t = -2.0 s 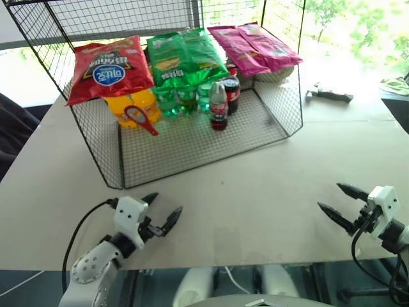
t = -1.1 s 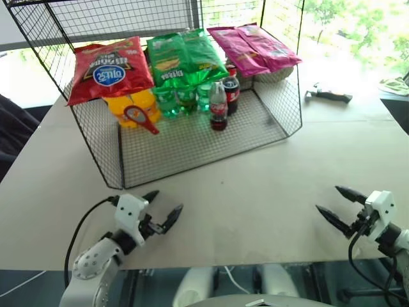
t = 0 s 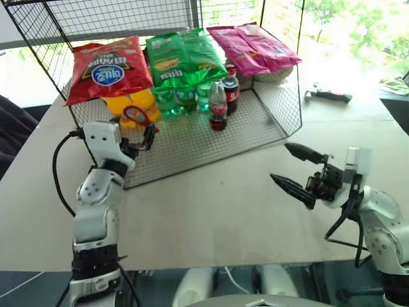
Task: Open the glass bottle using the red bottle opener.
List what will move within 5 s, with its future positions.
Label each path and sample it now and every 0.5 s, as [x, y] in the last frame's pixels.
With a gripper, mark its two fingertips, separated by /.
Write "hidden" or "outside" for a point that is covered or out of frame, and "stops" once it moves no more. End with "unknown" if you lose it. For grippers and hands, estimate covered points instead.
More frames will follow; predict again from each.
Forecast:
red bottle opener: [140, 119] [137, 119] [130, 122] [164, 134] [198, 146] [231, 156] [237, 159] [235, 160] [238, 158] [263, 149] [326, 123]
left gripper: [121, 116]/[153, 123] [120, 111]/[150, 114] [128, 111]/[139, 111] [167, 125]/[176, 126] [206, 140]/[213, 142] [243, 153]/[248, 155] [250, 154]/[255, 157] [249, 155]/[254, 157] [247, 154]/[253, 158] [234, 144]/[247, 156] [202, 103]/[224, 119]
right gripper: [284, 144]/[270, 173] [284, 141]/[268, 170] [285, 140]/[268, 169] [267, 153]/[255, 181] [249, 165]/[242, 193] [234, 176]/[229, 200] [224, 185]/[221, 196] [223, 185]/[221, 192] [225, 183]/[223, 187] [246, 169]/[244, 172] [305, 130]/[300, 132]

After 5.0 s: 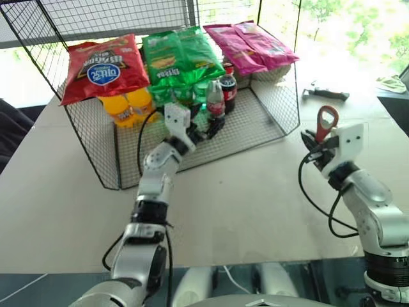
red bottle opener: [326, 123] [323, 127] [315, 127] [326, 121] [335, 111] [332, 108] [329, 109] [325, 110] [307, 116] [290, 122] [280, 125]
glass cola bottle: [214, 104] [214, 104] [214, 104] [221, 120] [234, 150] [235, 159] [236, 160] stops
red metal bottle cap: hidden hidden hidden hidden [234, 124] [236, 133] [239, 135] [240, 135] [243, 134] stops
left gripper: [202, 103]/[224, 119] [206, 96]/[228, 103] [210, 94]/[230, 102] [216, 111]/[237, 123] [229, 139]/[248, 159] [231, 144]/[250, 165] [234, 131]/[252, 155] [235, 132]/[253, 159] [237, 134]/[252, 154] [239, 135]/[250, 150] [238, 138]/[249, 152]
right gripper: [305, 130]/[300, 132] [304, 132]/[299, 134] [295, 132]/[290, 133] [306, 126]/[301, 127] [315, 117]/[310, 119] [311, 114]/[306, 116] [310, 115]/[304, 117] [306, 115]/[300, 117] [290, 119]/[286, 121] [275, 123]/[271, 126] [268, 124]/[264, 128]

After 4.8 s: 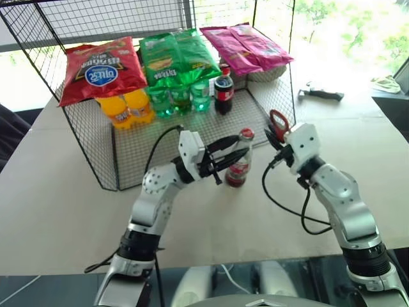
red bottle opener: [280, 125] [280, 125] [283, 125] [283, 126] [279, 128] [274, 130] [261, 136] [256, 137] [255, 137] [256, 135] [262, 130]
left gripper: [240, 136]/[249, 148] [235, 143]/[249, 157] [235, 137]/[253, 159] [235, 134]/[256, 160] [237, 135]/[254, 156] [239, 137]/[252, 152] [240, 137]/[252, 151] stops
right gripper: [268, 125]/[264, 129] [268, 124]/[263, 128] [270, 123]/[266, 127] [270, 125]/[266, 129] [267, 127]/[263, 130] [264, 129]/[261, 132] [258, 129]/[253, 133] [256, 125]/[253, 130] [257, 121]/[254, 126] [260, 115]/[257, 120] [265, 107]/[263, 112]

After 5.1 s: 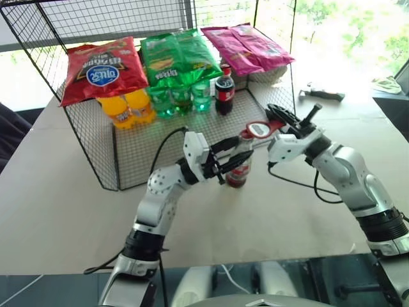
red bottle opener: [264, 129] [259, 130] [257, 137] [255, 133] [254, 129] [255, 136] [252, 134] [250, 126] [259, 114] [269, 122] [276, 140]
red metal bottle cap: [246, 134] [246, 134] [246, 135] [246, 135] [247, 134] [245, 135] [242, 138] [233, 147] hidden hidden hidden
left gripper: [242, 137]/[254, 150] [242, 137]/[254, 150] [241, 138]/[253, 151] [242, 138]/[254, 151] [242, 137]/[254, 150] [241, 138]/[253, 151] [241, 138]/[253, 151] [243, 136]/[256, 150] [243, 136]/[255, 150] [239, 135]/[259, 160] [235, 142]/[254, 169]
right gripper: [268, 104]/[265, 109] [263, 107]/[260, 112] [258, 123]/[255, 128] [256, 115]/[253, 120] [255, 107]/[252, 112] [252, 124]/[249, 129] [250, 116]/[247, 121] [248, 101]/[246, 107] [257, 94]/[254, 99] [265, 113]/[261, 117] [268, 144]/[264, 147]

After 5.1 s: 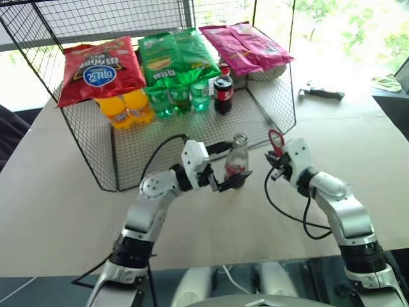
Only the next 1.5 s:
red bottle opener: [277, 144] [275, 152] [270, 160] [267, 164]
left gripper: [234, 143]/[252, 171] [211, 165]/[230, 189] [182, 189]/[204, 209] [163, 206]/[186, 223]
right gripper: [268, 151]/[265, 153] [284, 164]/[275, 172] [303, 175]/[289, 191] [315, 185]/[297, 206]

